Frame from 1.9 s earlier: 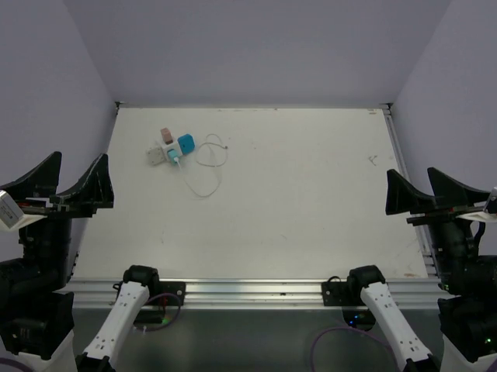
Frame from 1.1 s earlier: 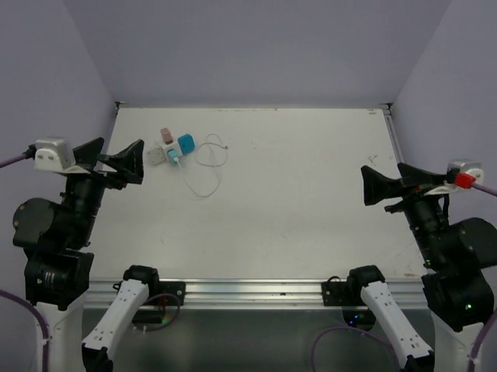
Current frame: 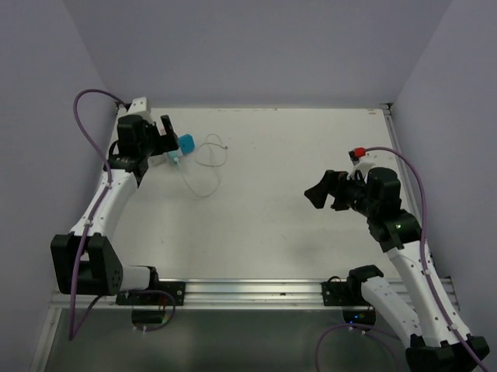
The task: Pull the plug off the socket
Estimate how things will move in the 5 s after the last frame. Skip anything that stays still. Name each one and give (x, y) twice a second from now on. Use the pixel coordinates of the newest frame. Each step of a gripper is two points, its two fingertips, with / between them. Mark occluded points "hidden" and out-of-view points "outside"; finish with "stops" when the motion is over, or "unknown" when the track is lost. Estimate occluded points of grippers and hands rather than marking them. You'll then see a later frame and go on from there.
white power socket: (165, 151) (165, 151) (165, 151) (165, 151) (180, 157) (192, 162) (194, 163) (196, 163) (199, 165) (207, 182) (209, 186)
teal charger plug: (172, 156) (172, 156) (172, 156) (173, 156) (193, 158) (208, 159) (210, 158) (211, 157) (214, 160) (224, 180) (225, 190)
blue square plug: (186, 143) (186, 143) (186, 143) (184, 142) (194, 143) (200, 145) (199, 146) (200, 145) (204, 147) (219, 164) (222, 174)
thin white cable: (206, 164) (206, 164) (206, 164) (206, 164) (220, 159) (230, 154) (231, 153) (232, 152) (234, 153) (234, 161) (233, 165)
robot's left gripper: (150, 142)/(176, 137) (148, 130)/(169, 125) (158, 138)/(177, 137) (161, 144)/(179, 143) (172, 149)/(190, 148) (184, 160)/(204, 156) (183, 160)/(202, 154) (188, 161)/(202, 157) (192, 162)/(206, 159) (202, 177)/(216, 177) (203, 185)/(217, 186)
robot's right gripper: (306, 192)/(329, 190) (301, 194)/(323, 191) (300, 195)/(323, 191) (301, 196)/(324, 191) (303, 195)/(326, 190) (304, 196)/(328, 190) (304, 197)/(327, 191) (304, 197)/(327, 191) (299, 199)/(320, 191) (268, 202)/(288, 189) (232, 200)/(248, 183)

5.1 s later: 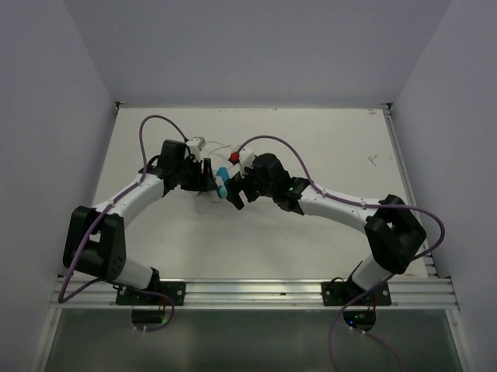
teal charger plug: (224, 191) (225, 192) (226, 196) (225, 197) (225, 197) (230, 199) (237, 201) hidden (317, 169) (309, 182) (305, 183)
blue square plug: (222, 175) (223, 175) (224, 179) (223, 178) (224, 178) (224, 178) (208, 173) (210, 175) (213, 177) (218, 179) (221, 180)
thin white cable: (233, 166) (233, 166) (233, 169) (233, 170) (233, 170) (235, 171) (243, 174) (283, 185) (293, 190) (293, 193) (294, 197)
robot's left gripper: (203, 186)/(217, 187) (205, 186)/(219, 187) (205, 190)/(219, 191) (205, 190)/(218, 191) (204, 190)/(218, 192) (198, 189)/(213, 190) (190, 186)/(206, 187) (192, 188)/(208, 189) (195, 188)/(210, 190) (199, 189)/(214, 192) (201, 189)/(216, 191)
robot's right gripper: (228, 197)/(244, 181) (222, 198)/(233, 185) (222, 197)/(229, 189) (224, 201)/(230, 195) (227, 202)/(231, 197) (233, 204)/(238, 199) (244, 199)/(248, 194) (334, 159)/(342, 161) (309, 174)/(316, 176) (303, 175)/(319, 181) (299, 168)/(320, 171)

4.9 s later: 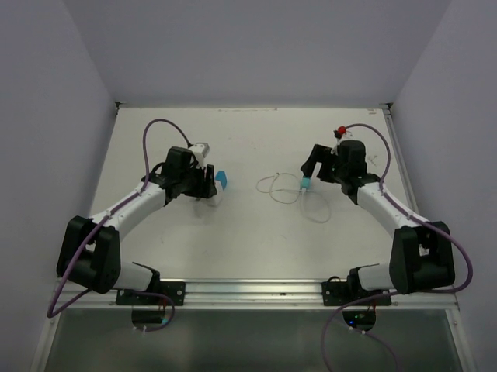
white power socket: (212, 193) (217, 194) (220, 193) (219, 193) (218, 193) hidden hidden hidden hidden (224, 202) (229, 202)
blue square plug: (221, 180) (229, 181) (234, 180) (235, 181) (235, 182) (234, 180) hidden hidden hidden (242, 203) (245, 208)
pinkish-brown plug: hidden hidden hidden (219, 181) hidden hidden hidden hidden hidden hidden (233, 187)
robot's left gripper: (201, 189)/(216, 192) (207, 190)/(221, 195) (213, 185)/(226, 191) (204, 166)/(225, 172) (209, 198)/(231, 193) (213, 206)/(235, 196) (217, 200)/(237, 189) (213, 198)/(230, 188) (213, 196)/(228, 189) (215, 200)/(232, 204) (223, 200)/(237, 207)
robot's right gripper: (302, 168)/(323, 172) (276, 182)/(296, 178) (272, 188)/(292, 181) (272, 190)/(292, 183) (274, 194)/(293, 187) (276, 197)/(296, 189) (277, 200)/(297, 192) (277, 200)/(297, 192) (275, 202)/(294, 193) (262, 216)/(277, 204) (247, 216)/(259, 203)

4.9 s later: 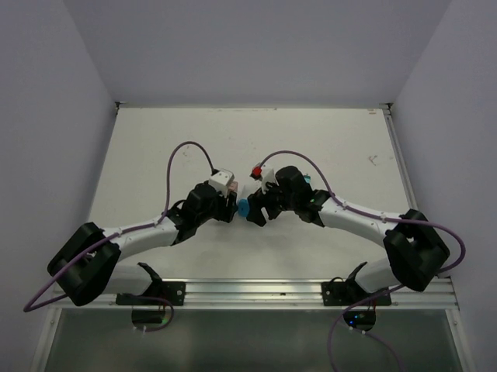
white power socket: (229, 202) (228, 204) (227, 205) (222, 201) (218, 197) (219, 197) (221, 198) (224, 198) (223, 198) hidden hidden
blue square plug: (245, 208) (245, 211) (244, 213) (252, 217) (274, 211) (316, 183) (326, 175) stops
pinkish-brown plug: (233, 187) (233, 190) (232, 191) (225, 187) (221, 183) (221, 183) (223, 184) (226, 185) (223, 186) hidden hidden
robot's left gripper: (223, 200)/(237, 207) (223, 201)/(237, 209) (220, 202)/(234, 209) (221, 203)/(235, 209) (209, 196)/(225, 201) (210, 196)/(226, 201) (215, 198)/(230, 203) (217, 198)/(231, 204) (211, 189)/(235, 197) (214, 199)/(240, 197) (216, 207)/(239, 201)
robot's right gripper: (248, 217)/(260, 204) (246, 214)/(254, 206) (247, 213)/(249, 211) (250, 214)/(252, 211) (264, 216)/(267, 214) (316, 178)/(319, 179) (328, 173)/(331, 175) (325, 165)/(338, 176) (315, 164)/(333, 170) (313, 176)/(332, 182) (312, 179)/(331, 185)

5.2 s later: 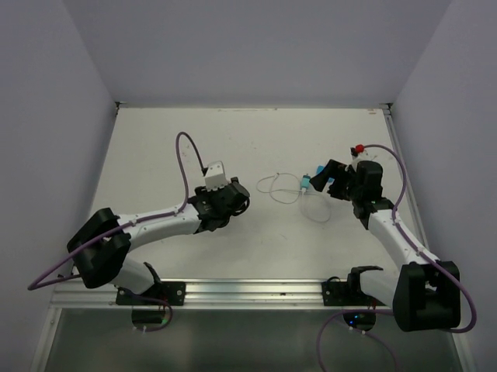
white power socket: hidden (223, 198) (223, 198) (223, 198) (224, 198) (230, 204) (238, 212) (239, 213) (240, 213) (244, 209) (248, 205)
pinkish-brown plug: hidden hidden (222, 185) (223, 185) (225, 186) (231, 193) (240, 199) (242, 201) (243, 201) (247, 197) (251, 193)
robot's left gripper: (214, 202)/(236, 197) (206, 190)/(231, 190) (206, 197)/(231, 201) (209, 198)/(230, 203) (213, 199)/(229, 203) (219, 204)/(234, 212) (229, 210)/(242, 219) (231, 210)/(243, 220) (232, 210)/(244, 219) (234, 208)/(246, 217) (239, 200)/(251, 209)
robot's right gripper: (311, 180)/(329, 185) (309, 181)/(327, 186) (302, 183)/(321, 185) (300, 184)/(318, 186) (295, 186)/(313, 186) (269, 193)/(285, 184) (244, 202)/(260, 190) (236, 201)/(251, 191) (236, 200)/(244, 194) (239, 196)/(247, 191) (248, 186)/(256, 183)

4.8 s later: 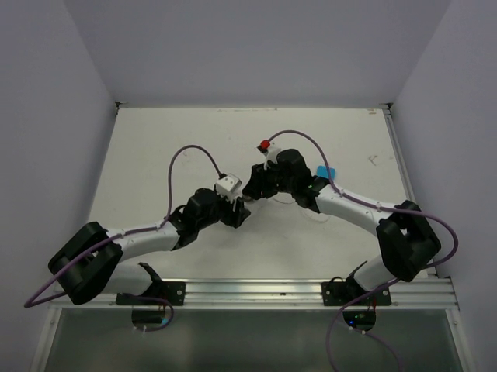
white power socket: (247, 206) (250, 203) (251, 204) (253, 203) (253, 203) (252, 204) (257, 199) (256, 204) (254, 207) stops
pinkish-brown plug: (249, 195) (253, 192) (253, 193) (256, 192) (255, 191) (254, 192) (259, 187) (259, 184) (263, 169) (307, 166) (328, 186)
robot's left gripper: (237, 203)/(249, 212) (241, 200)/(253, 208) (241, 201)/(254, 210) (243, 199)/(255, 208) (243, 200)/(255, 208) (242, 201)/(255, 209) (246, 195)/(259, 204) (247, 196)/(260, 205) (241, 207)/(253, 215) (238, 208)/(250, 217) (237, 208)/(249, 217)
robot's right gripper: (245, 189)/(253, 186) (249, 185)/(257, 183) (248, 188)/(257, 184) (253, 185)/(262, 183) (252, 185)/(261, 183) (250, 187)/(259, 184) (258, 180)/(266, 178) (257, 182)/(266, 180) (255, 163)/(265, 161) (317, 160)/(327, 163) (326, 179)/(336, 184)

